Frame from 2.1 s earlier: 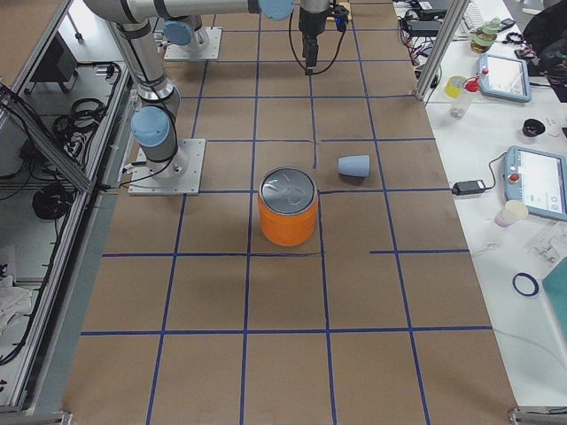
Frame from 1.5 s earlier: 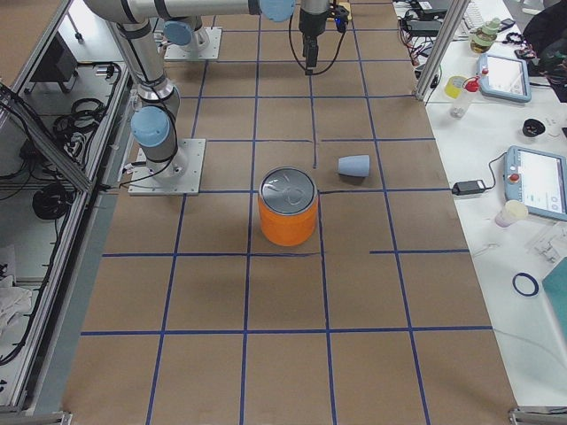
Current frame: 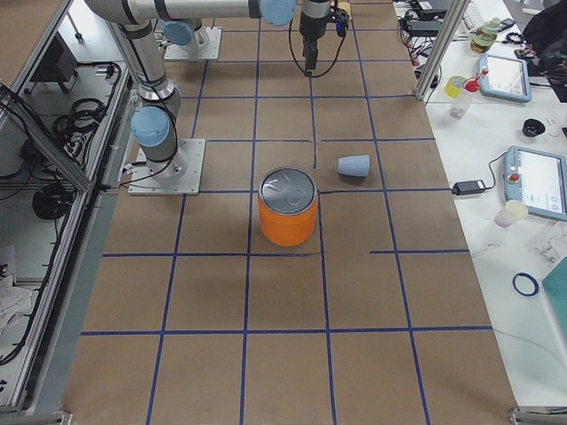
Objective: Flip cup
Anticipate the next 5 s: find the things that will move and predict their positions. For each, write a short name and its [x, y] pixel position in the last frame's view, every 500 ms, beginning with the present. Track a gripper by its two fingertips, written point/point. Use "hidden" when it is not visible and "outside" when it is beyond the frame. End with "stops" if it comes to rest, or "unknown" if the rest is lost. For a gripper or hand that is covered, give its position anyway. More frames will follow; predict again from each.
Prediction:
light blue cup: [354, 166] [354, 166] [354, 166] [354, 166] [354, 166] [354, 166] [354, 166] [354, 166] [354, 166] [355, 159] [356, 145]
robot's right gripper: [306, 58]/[307, 76] [306, 58]/[307, 76] [306, 59]/[307, 77] [306, 60]/[307, 77] [307, 58]/[309, 76] [328, 76]/[327, 96] [347, 108]/[346, 128] [349, 133]/[353, 152] [351, 149]/[356, 168] [352, 157]/[357, 175] [355, 157]/[360, 172]

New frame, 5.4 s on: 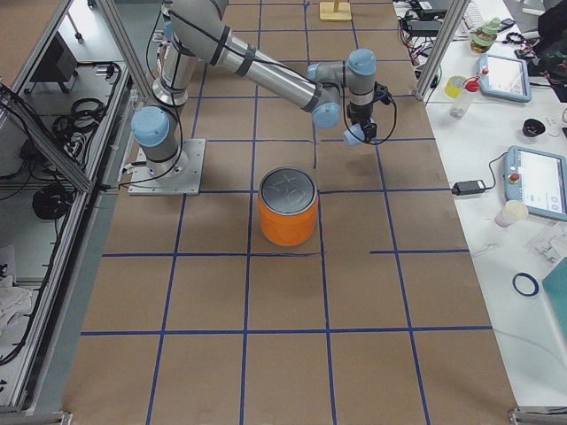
light blue cup: [356, 134] [344, 106] [332, 81] [325, 80] [321, 79] stops
robot's left gripper: outside outside outside outside outside outside outside outside/[313, 0] [314, 14]/[317, 20] [314, 36]/[318, 37] [311, 56]/[315, 55]
robot's right gripper: [356, 131]/[366, 143] [340, 93]/[357, 97] [323, 80]/[340, 79] [317, 80]/[333, 78] [314, 80]/[330, 77] [312, 79]/[330, 76] [314, 69]/[334, 66] [313, 66]/[333, 73] [310, 74]/[324, 91] [313, 74]/[317, 90] [316, 67]/[317, 84]

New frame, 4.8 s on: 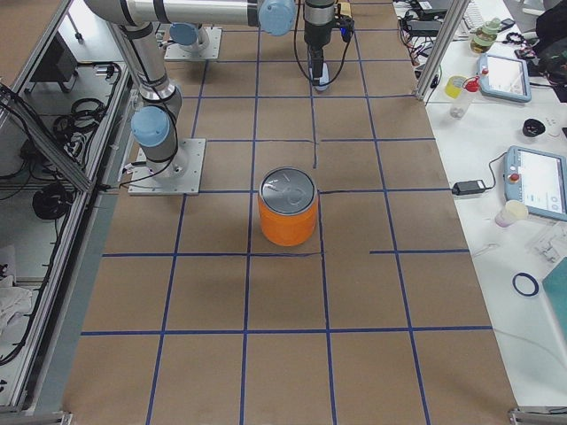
light blue cup: [320, 76] [320, 76] [320, 76] [320, 76] [320, 77] [321, 77] [322, 75] [325, 68] [331, 52] [334, 43] [336, 37]
robot's left gripper: [311, 52]/[315, 52] [312, 60]/[316, 58] [316, 63]/[320, 61] [319, 65]/[323, 63] [322, 69]/[325, 67] [325, 68]/[327, 67] [327, 67]/[327, 67] [331, 60]/[331, 60] [338, 47]/[338, 47] [341, 29]/[341, 30] [348, 26]/[348, 27]

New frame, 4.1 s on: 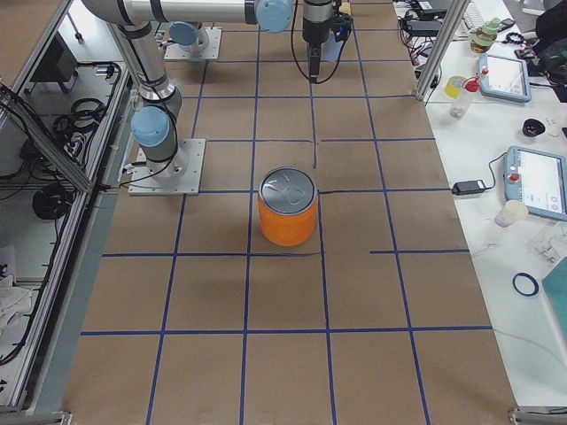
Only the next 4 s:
light blue cup: [332, 48] [334, 41] stops
robot's left gripper: [339, 41]/[339, 41] [344, 27]/[344, 28] [349, 26]/[349, 27] [348, 29]/[348, 30] [344, 30]/[344, 33] [343, 18]/[346, 29] outside/[329, 5] outside outside

